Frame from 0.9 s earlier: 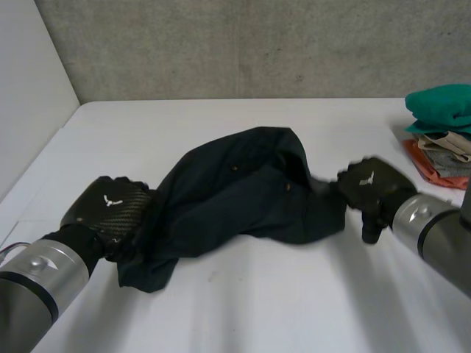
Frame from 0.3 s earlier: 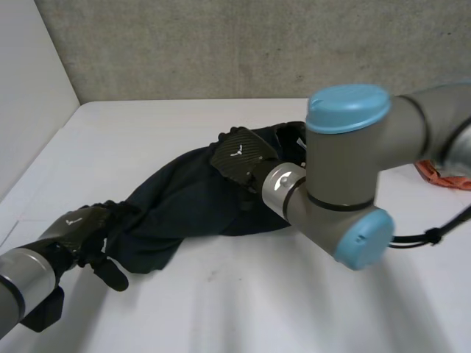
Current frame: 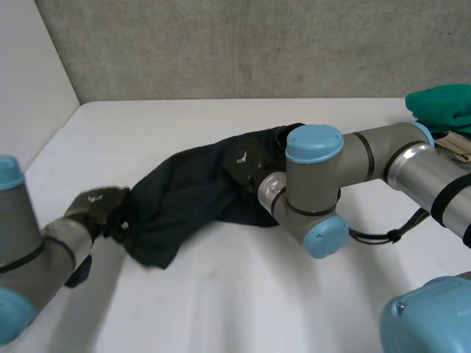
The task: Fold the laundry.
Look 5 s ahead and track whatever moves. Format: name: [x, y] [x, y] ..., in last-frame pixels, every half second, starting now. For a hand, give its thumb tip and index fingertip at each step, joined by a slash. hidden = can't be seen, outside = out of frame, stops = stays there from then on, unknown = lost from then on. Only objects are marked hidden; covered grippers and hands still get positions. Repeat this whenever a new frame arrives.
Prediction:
dark shorts: [217, 188] [206, 48] [219, 232] [221, 180] [224, 129] [220, 89] [232, 160] [243, 208] [239, 195] [239, 173] [210, 122]
left robot hand: [125, 227]/[132, 202] outside [163, 219]/[172, 199] outside outside outside [156, 182]/[165, 130] [162, 290]/[173, 220] [154, 240]/[164, 188] [143, 150]/[151, 123] outside
right robot hand: [239, 188]/[228, 163] outside [278, 234]/[268, 213] outside outside outside [320, 140]/[301, 103] [316, 220]/[286, 179] [313, 190]/[287, 158] [331, 122]/[316, 101] outside

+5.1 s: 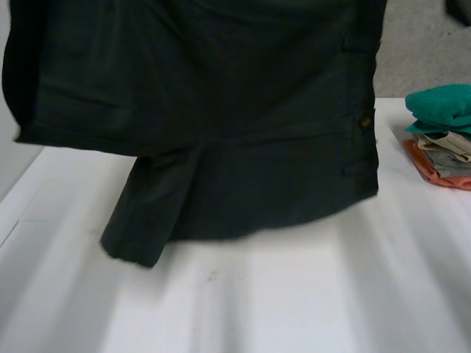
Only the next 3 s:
dark shorts: [202, 110] [239, 199] [239, 195] [239, 192] [247, 200] [257, 210] [266, 221]
left robot hand: outside [171, 74]/[162, 0] [181, 297]/[203, 230] [180, 292]/[197, 233] [179, 259]/[192, 212] [180, 233]/[191, 200] [180, 207]/[190, 188]
right robot hand: outside [300, 79]/[304, 0] [348, 206]/[324, 159] [336, 220]/[315, 188] [339, 216]/[320, 190] [348, 216]/[331, 194] [357, 215]/[341, 197]

